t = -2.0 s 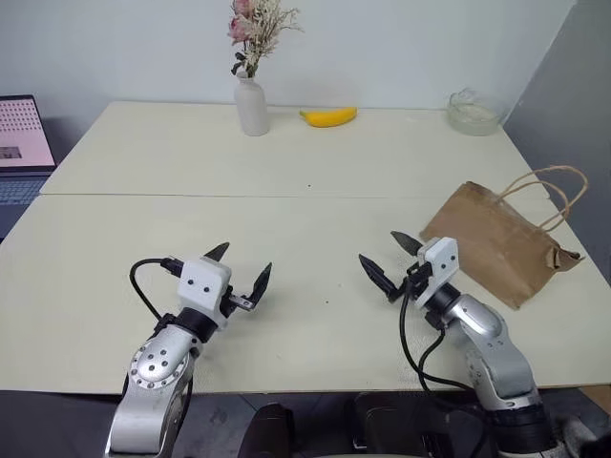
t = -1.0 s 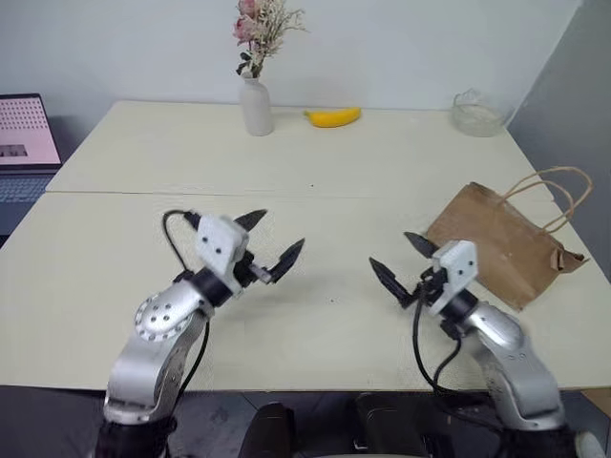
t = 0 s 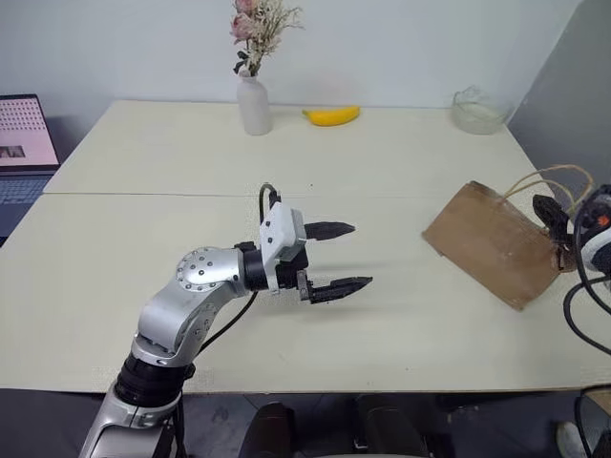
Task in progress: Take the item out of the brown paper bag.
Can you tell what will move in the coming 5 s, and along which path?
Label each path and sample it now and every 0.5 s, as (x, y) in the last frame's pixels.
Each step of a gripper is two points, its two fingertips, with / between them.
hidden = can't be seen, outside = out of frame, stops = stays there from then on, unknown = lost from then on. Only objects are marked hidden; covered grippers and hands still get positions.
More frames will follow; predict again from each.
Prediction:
brown paper bag: (502, 242) (471, 221) (433, 193) (369, 186) (333, 206) (319, 214) (317, 223) (314, 245) (311, 258) stops
left gripper: (356, 228)/(373, 279) (321, 225)/(345, 267) (275, 218)/(308, 249) (234, 219)/(276, 244) (219, 219)/(263, 244) (225, 215)/(268, 243) (237, 216)/(277, 246) (242, 220)/(281, 250) (246, 223)/(284, 253) (250, 229)/(285, 258) (276, 240)/(289, 252)
right gripper: (535, 196)/(571, 198) (501, 160)/(518, 160) (453, 121)/(461, 118) (381, 112)/(385, 108) (339, 142)/(343, 138) (326, 154)/(342, 140) (329, 167)/(355, 137) (330, 199)/(350, 162) (330, 219)/(346, 178) (337, 237)/(347, 192) (353, 254)/(361, 207)

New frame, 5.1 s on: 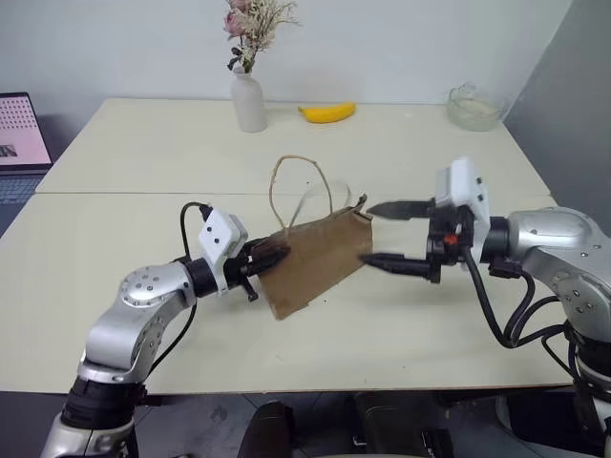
brown paper bag: (312, 258) (318, 248) (324, 223) (321, 222) (325, 222) (321, 221) (320, 218) (319, 219) (318, 221) (320, 232) (323, 256)
left gripper: (284, 243)/(290, 249) (293, 230)/(296, 235) (299, 197)/(303, 206) (285, 205)/(291, 229) (288, 271)/(294, 296) (299, 251)/(310, 269) (298, 239)/(308, 257) (281, 257)/(296, 276) (263, 276)/(282, 296) (263, 294)/(278, 321) (290, 313)/(293, 357)
right gripper: (358, 257)/(366, 210) (369, 245)/(386, 201) (353, 302)/(367, 258) (353, 295)/(368, 253) (361, 290)/(376, 249) (364, 284)/(380, 244) (364, 281)/(380, 241) (357, 250)/(367, 222) (350, 210)/(352, 197) (355, 216)/(356, 205) (374, 270)/(376, 244)

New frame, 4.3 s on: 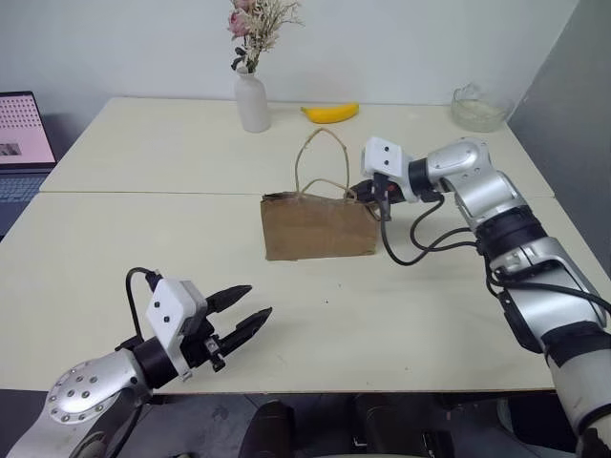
brown paper bag: (319, 222) (322, 247) (325, 271) (327, 285) (327, 284) (327, 280) (330, 274) (335, 265) (332, 263) (332, 258) (333, 255)
left gripper: (252, 286)/(272, 307) (279, 305)/(287, 342) (306, 324)/(302, 378) (334, 335)/(321, 390) (342, 324)/(336, 347) (345, 308)/(343, 312) (347, 285)/(346, 290) (355, 224)/(355, 228) (347, 158)/(349, 162) (340, 140)/(342, 144) (351, 142)/(353, 146)
right gripper: (347, 195)/(348, 189) (367, 249)/(368, 228) (386, 303)/(387, 267) (397, 347)/(400, 302) (388, 385)/(389, 335) (344, 397)/(349, 348) (308, 382)/(317, 348) (323, 360)/(326, 356) (323, 352)/(325, 348) (327, 344)/(330, 335) (340, 314)/(347, 292)

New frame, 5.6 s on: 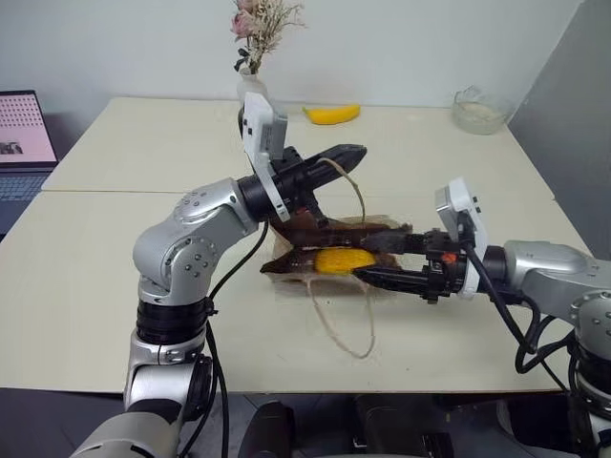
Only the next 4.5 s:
brown paper bag: (334, 255) (334, 260) (335, 257) (336, 267) (335, 281) (331, 272) (327, 261) (327, 258) (321, 254) (302, 244)
yellow mango: (345, 262) (348, 264) (347, 262) (349, 269) (349, 279) (358, 269) (369, 258) (451, 203) (446, 233) (446, 232)
left gripper: (365, 147)/(367, 151) (379, 157)/(381, 162) (386, 159)/(387, 164) (388, 159)/(389, 164) (388, 160)/(390, 165) (381, 159)/(382, 164) (373, 158)/(375, 163) (354, 164)/(356, 168) (335, 156)/(337, 161) (301, 150)/(303, 155)
right gripper: (351, 271)/(361, 239) (337, 283)/(351, 253) (319, 279)/(334, 249) (322, 281)/(333, 252) (323, 295)/(329, 260) (345, 287)/(350, 249) (372, 278)/(374, 234) (447, 222)/(462, 189) (440, 252)/(454, 216) (407, 247)/(428, 206)

